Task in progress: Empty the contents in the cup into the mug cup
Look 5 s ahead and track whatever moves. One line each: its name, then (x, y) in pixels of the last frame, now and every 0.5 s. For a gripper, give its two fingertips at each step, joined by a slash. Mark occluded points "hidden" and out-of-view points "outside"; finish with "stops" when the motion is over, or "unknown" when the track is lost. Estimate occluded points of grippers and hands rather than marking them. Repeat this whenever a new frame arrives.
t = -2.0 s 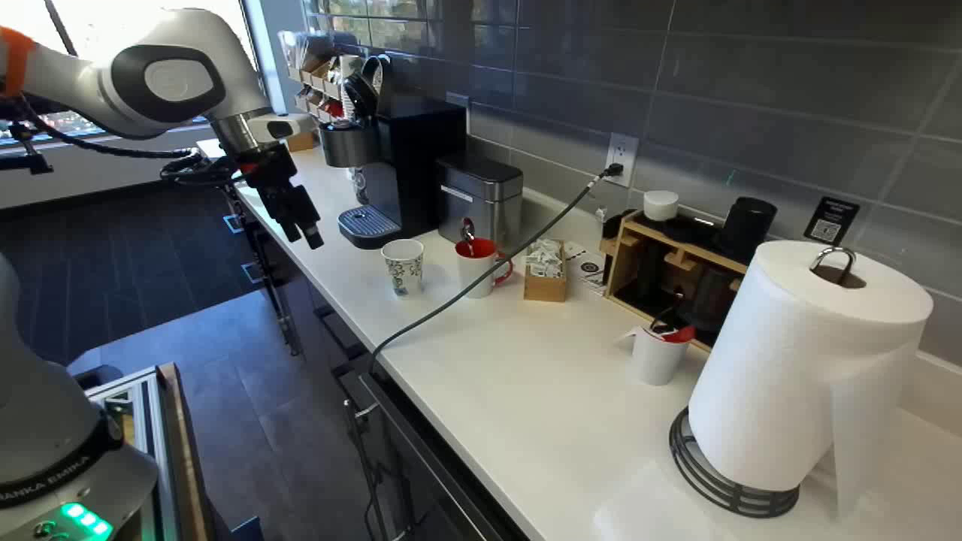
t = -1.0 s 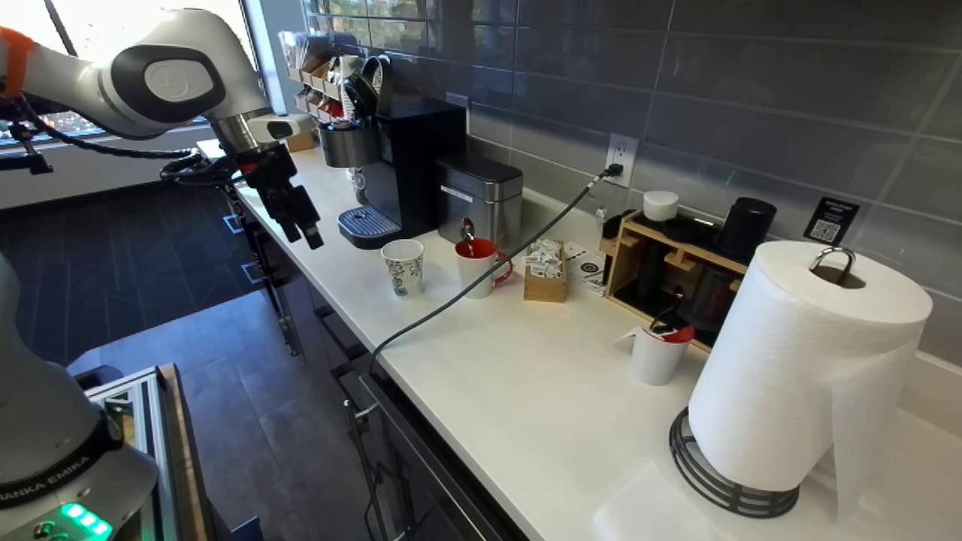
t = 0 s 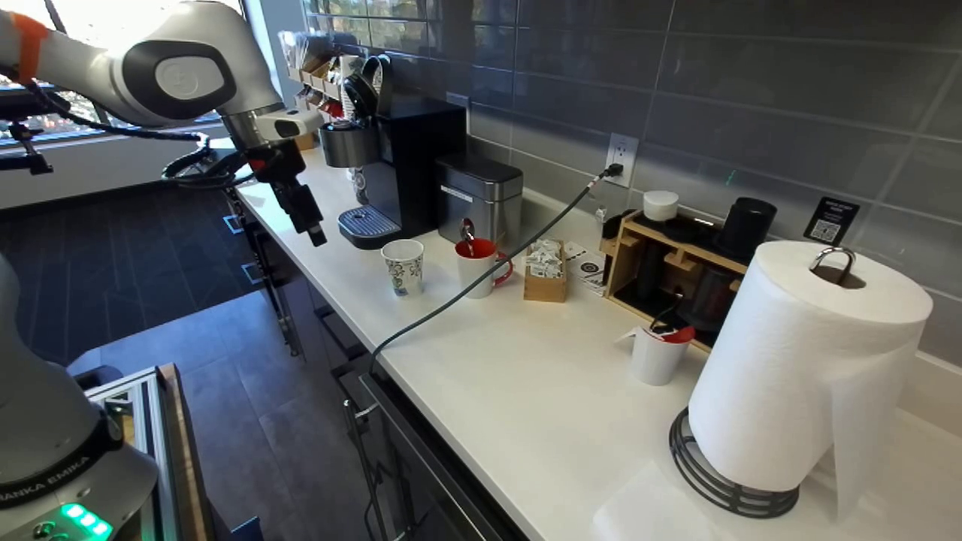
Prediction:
patterned white paper cup: (403, 266) (403, 266) (403, 266) (403, 266) (403, 266) (403, 266) (403, 266) (400, 262) (397, 259) (403, 249) (425, 225)
gripper: (322, 244)/(305, 233) (355, 225)/(348, 204) (360, 223)/(354, 200) (382, 230)/(390, 205) (396, 256)/(411, 233) (401, 277)/(411, 254) (404, 278)/(409, 265) (415, 270)/(416, 269) (410, 262)/(410, 261) (392, 260)/(392, 259) (401, 242)/(402, 241)

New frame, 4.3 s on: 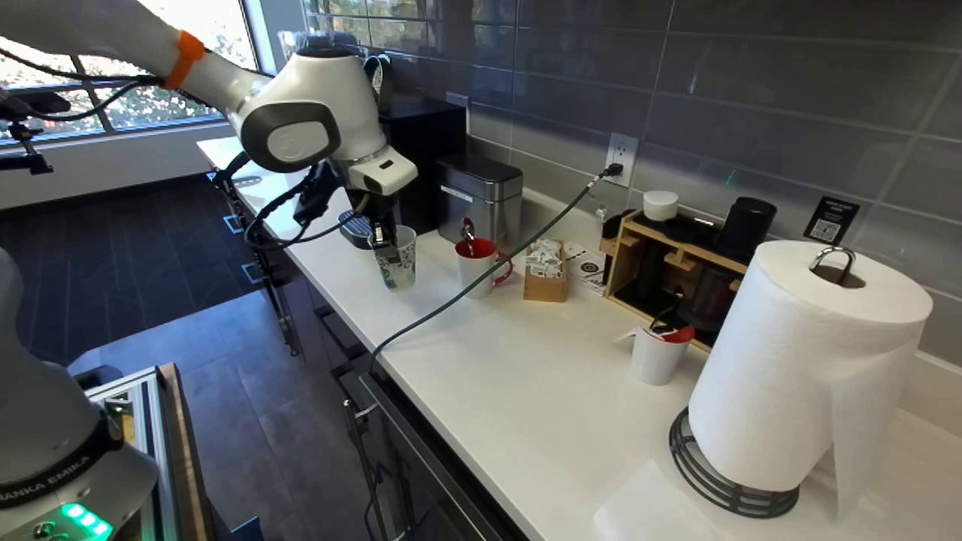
patterned white paper cup: (395, 257) (418, 233) (440, 210) (459, 206) (465, 222) (460, 183) (476, 142) (492, 128) (502, 94) (511, 64) (517, 52)
small white packet: hidden hidden hidden hidden hidden hidden hidden hidden hidden (491, 116) (477, 220)
gripper: (396, 262)/(396, 261) (395, 252)/(396, 251) (415, 213)/(416, 212) (441, 197)/(443, 196) (441, 222)/(443, 221) (428, 172)/(430, 172) (447, 118)/(449, 119) (467, 115)/(469, 116) (475, 70)/(478, 72) (484, 45)/(486, 47) (488, 29)/(490, 32)

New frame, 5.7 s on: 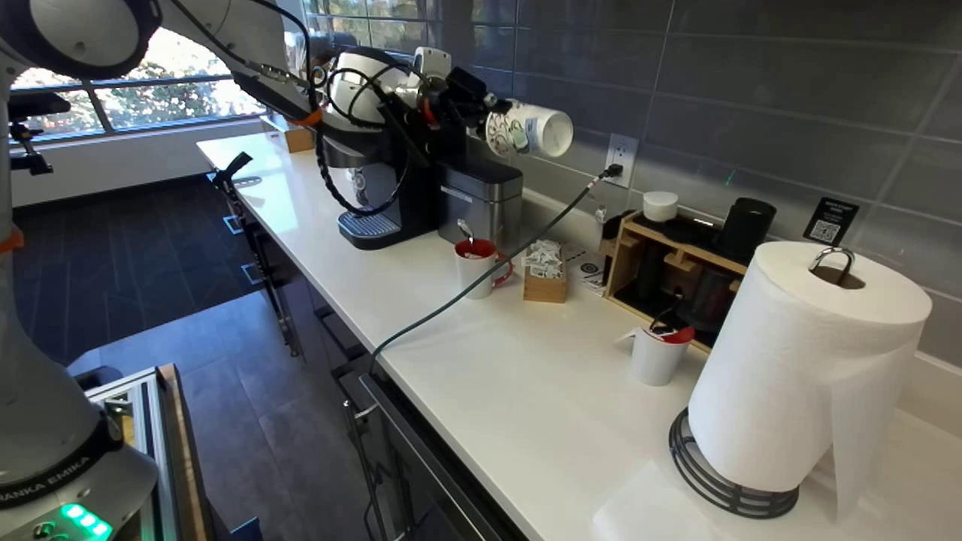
patterned white paper cup: (528, 131) (507, 172) (488, 211) (482, 239) (491, 254) (487, 262) (509, 288) (527, 314) (516, 309) (504, 304) (495, 306)
gripper: (510, 105)/(511, 107) (514, 170)/(515, 171) (475, 189)/(476, 189) (472, 227)/(473, 226) (479, 257)/(480, 255) (471, 269)/(473, 268) (492, 297)/(494, 296) (507, 322)/(509, 321) (496, 308)/(498, 307) (487, 300)/(489, 299) (479, 308)/(480, 307)

